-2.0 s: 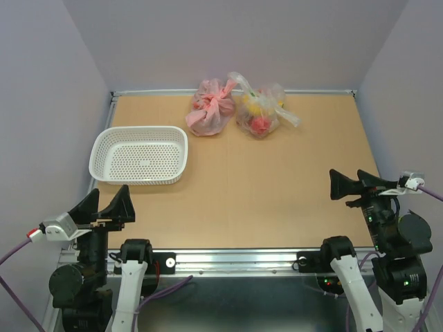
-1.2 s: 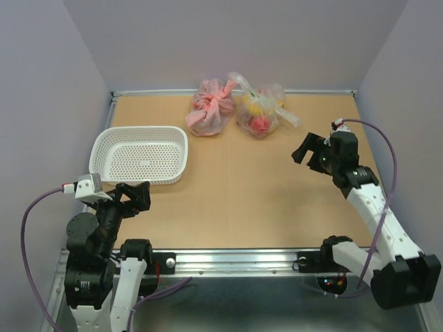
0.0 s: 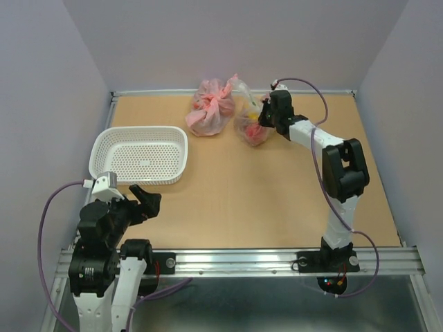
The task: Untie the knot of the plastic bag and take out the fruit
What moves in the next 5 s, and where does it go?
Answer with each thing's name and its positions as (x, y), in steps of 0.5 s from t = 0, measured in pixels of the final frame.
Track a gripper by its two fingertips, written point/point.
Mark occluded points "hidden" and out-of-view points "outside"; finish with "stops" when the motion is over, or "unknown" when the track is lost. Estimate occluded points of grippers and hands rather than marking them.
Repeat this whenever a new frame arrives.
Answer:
clear plastic bag: (253, 118) (237, 181) (257, 202) (261, 205) (262, 208) (259, 199) (253, 182) (246, 178) stops
bunch of red grapes: (242, 129) (230, 201) (257, 224) (259, 226) (260, 227) (257, 221) (250, 208) (245, 205) stops
yellow mango: (253, 116) (227, 181) (245, 207) (252, 208) (254, 210) (252, 204) (244, 192) (238, 187) (234, 186) stops
red apple: hidden (233, 156) (239, 186) (242, 188) (244, 190) (242, 185) (238, 174) (230, 172) (224, 171) stops
pinkish-red round fruit: (255, 133) (248, 196) (275, 213) (278, 216) (279, 219) (277, 214) (272, 204) (269, 199) stops
robot's left gripper: (138, 199)/(160, 193) (147, 189)/(167, 183) (164, 173)/(182, 168) (227, 166)/(248, 166) (252, 173)/(275, 175) (265, 185)/(265, 185) (240, 151)/(240, 151) (208, 131)/(208, 131) (214, 141)/(214, 141) (214, 139)/(214, 139) (218, 138)/(218, 138)
robot's right gripper: (258, 119)/(258, 119) (243, 172)/(243, 172) (258, 185)/(272, 179) (268, 185)/(285, 184) (274, 201)/(290, 201) (276, 206)/(284, 206) (277, 199)/(277, 199) (289, 190)/(290, 190) (255, 165)/(276, 161) (244, 171)/(260, 164) (244, 176)/(259, 166)

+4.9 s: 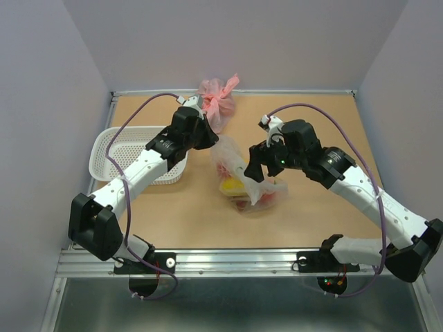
clear plastic bag: (244, 177) (244, 177) (248, 166) (244, 164) (246, 166) (244, 171) (246, 176) stops
bunch of red grapes: (243, 205) (243, 203) (252, 192) (245, 188) (245, 189) (240, 188) (241, 187) (237, 186) (237, 186) (237, 186) (240, 198)
yellow mango: (233, 185) (235, 186) (248, 178) (243, 171) (242, 171) (246, 175) (247, 175) (239, 176) (237, 176) (237, 176) (240, 182)
pinkish-red round fruit: (268, 196) (268, 196) (273, 186) (270, 181) (269, 181) hidden hidden (273, 185) (273, 185) (272, 181) (268, 191)
robot's left gripper: (218, 138)/(218, 138) (215, 137)/(215, 137) (202, 131)/(202, 131) (206, 122)/(223, 115) (217, 174)/(236, 171) (217, 178)/(234, 172) (228, 180)/(240, 176) (229, 184)/(229, 184) (226, 182)/(226, 182) (228, 182)/(228, 182) (219, 181)/(219, 181)
robot's right gripper: (244, 173)/(259, 163) (258, 178)/(258, 178) (287, 176)/(287, 176) (273, 173)/(292, 160) (251, 164)/(270, 153) (257, 216)/(269, 210) (260, 191)/(277, 183) (270, 154)/(293, 146) (253, 178)/(270, 169) (242, 179)/(255, 171) (262, 162)/(262, 162)

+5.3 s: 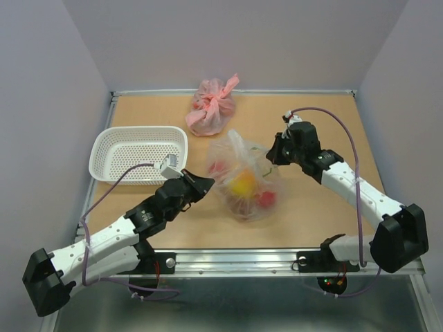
clear plastic bag: (245, 176) (246, 175) (247, 174) (250, 176) (250, 179) (248, 180) (247, 180) (250, 182) (255, 185) (252, 183) (250, 164)
bunch of red grapes: (242, 205) (242, 202) (242, 200) (243, 202) (245, 204) (248, 205) (249, 205) (248, 204) (246, 202) (243, 198) (243, 182)
yellow mango: (242, 185) (245, 182) (247, 180) (246, 180) (243, 179) (242, 181) (242, 183) (242, 184) (244, 184) (242, 183) (245, 168)
red apple: (218, 169) (220, 166) (221, 165) (224, 165) (225, 165) (225, 165) (226, 164) (225, 167) (225, 172) (220, 170) (221, 158)
pinkish-red round fruit: (266, 199) (269, 195) (270, 193) (270, 193) (270, 194) (270, 192) (272, 191) (272, 194) (273, 198) hidden (271, 178)
robot's left gripper: (211, 180)/(211, 180) (209, 183)/(209, 183) (222, 173)/(222, 173) (223, 171)/(223, 171) (219, 183)/(219, 183) (214, 174)/(217, 173) (212, 177)/(221, 176) (216, 157)/(230, 161) (248, 156)/(260, 163) (231, 159)/(238, 161) (237, 124)/(237, 124)
robot's right gripper: (269, 154)/(269, 154) (273, 119)/(288, 121) (246, 144)/(263, 138) (255, 183)/(255, 183) (268, 212)/(268, 212) (264, 193)/(283, 192) (238, 158)/(259, 154) (260, 174)/(260, 174) (271, 187)/(271, 187) (275, 184)/(275, 184) (292, 156)/(292, 156)

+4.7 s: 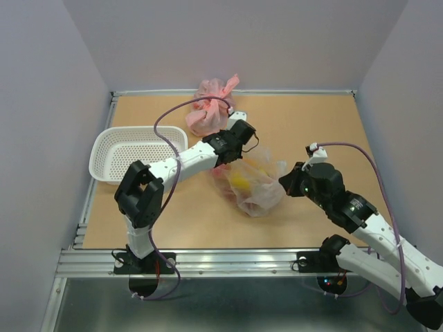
clear plastic bag: (250, 181) (251, 152) (241, 161) (235, 164) (232, 169) (231, 171) (240, 165) (246, 162) (250, 160) (250, 161) (236, 158)
bunch of red grapes: (240, 195) (244, 174) (233, 171) (226, 169) (227, 176) (230, 177) (244, 179) (254, 181) (254, 180) (253, 179) (240, 169)
yellow mango: (240, 182) (248, 160) (242, 158) (237, 158) (235, 162) (233, 163) (243, 163) (251, 162) stops
red apple: (220, 170) (222, 149) (215, 156) (211, 160) (210, 166) (209, 170) (221, 164) (231, 161) (231, 161) (230, 161) (228, 158)
pinkish-red round fruit: hidden (271, 178) (264, 164) (258, 161) (260, 161) (258, 166) (269, 171) (279, 172) (278, 171) (278, 171) hidden
robot's left gripper: (231, 150)/(231, 150) (232, 114)/(232, 114) (209, 158)/(209, 158) (204, 156)/(204, 156) (202, 163)/(202, 163) (202, 165)/(202, 165) (196, 175)/(197, 175) (197, 177)/(197, 177) (206, 171)/(207, 171) (211, 170)/(211, 170) (203, 160)/(204, 160)
robot's right gripper: (281, 179)/(281, 179) (295, 146)/(295, 146) (269, 202)/(278, 200) (258, 147)/(278, 138) (234, 164)/(249, 149) (225, 177)/(235, 163) (263, 144)/(263, 144) (265, 139)/(279, 139) (262, 118)/(280, 111) (239, 126)/(253, 118) (267, 187)/(267, 187)

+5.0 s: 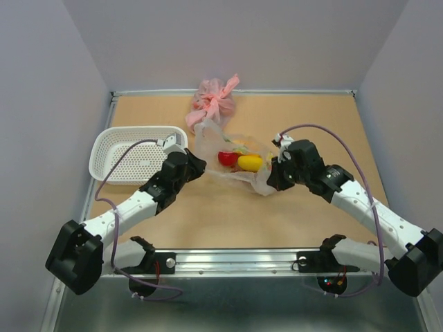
clear plastic bag: (235, 158) (238, 157) (240, 156) (245, 157) (248, 159) (251, 160) (255, 152) (255, 152) (256, 162) (260, 167) (260, 169)
bunch of red grapes: (239, 169) (241, 168) (243, 167) (243, 168) (244, 170) (247, 170) (249, 165) (249, 165) hidden (258, 173) (258, 173)
yellow mango: (251, 163) (252, 162) (254, 161) (254, 161) (254, 161) (256, 159) (260, 158) (261, 157) (258, 157) (263, 157) (264, 158)
red apple: (228, 158) (230, 156) (233, 153) (233, 153) (233, 154) (234, 153) (239, 149) (238, 150) (239, 152) (242, 150) (242, 150)
pinkish-red round fruit: hidden hidden (282, 173) (282, 172) (281, 172) (282, 169) (289, 162) (289, 162) (288, 166) stops
robot's left gripper: (204, 162)/(204, 162) (212, 150)/(213, 149) (201, 141)/(214, 136) (199, 149)/(214, 150) (253, 173)/(266, 182) (255, 218)/(262, 224) (253, 219)/(261, 226) (254, 171)/(269, 179) (259, 174)/(270, 180) (250, 211)/(253, 213) (253, 189)/(264, 195)
robot's right gripper: (266, 183)/(266, 183) (274, 203)/(274, 203) (268, 180)/(288, 180) (265, 158)/(287, 152) (260, 157)/(281, 151) (273, 153)/(292, 150) (280, 139)/(300, 140) (278, 150)/(299, 150) (276, 152)/(297, 152) (294, 151)/(315, 155) (285, 143)/(306, 149)

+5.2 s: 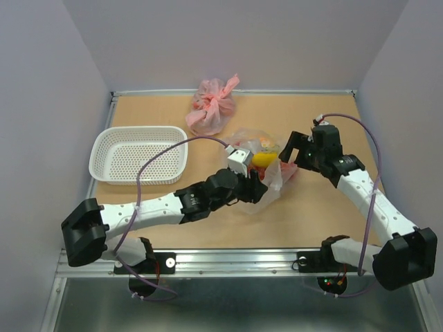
clear plastic bag: (259, 169) (258, 172) (262, 173) (263, 172) (265, 171) stops
bunch of red grapes: (258, 173) (259, 174) (265, 176) (267, 175) (265, 172) (259, 170) (246, 168) (174, 119) (142, 129) (149, 145) (147, 145)
robot's left gripper: (255, 182)/(267, 187) (250, 178)/(262, 180) (254, 172)/(267, 173) (258, 178)/(273, 178) (265, 176)/(265, 176) (254, 163)/(254, 163) (249, 160)/(249, 160) (168, 110)/(168, 110) (129, 129)/(131, 127) (135, 145)/(152, 134) (227, 162)/(244, 170)
robot's right gripper: (280, 155)/(301, 161) (279, 176)/(289, 178) (292, 187)/(292, 187) (288, 188)/(288, 188) (287, 187)/(287, 187) (295, 185)/(295, 185) (295, 179)/(295, 179) (296, 177)/(296, 177) (295, 177)/(295, 177) (295, 176)/(295, 176) (298, 178)/(298, 178)

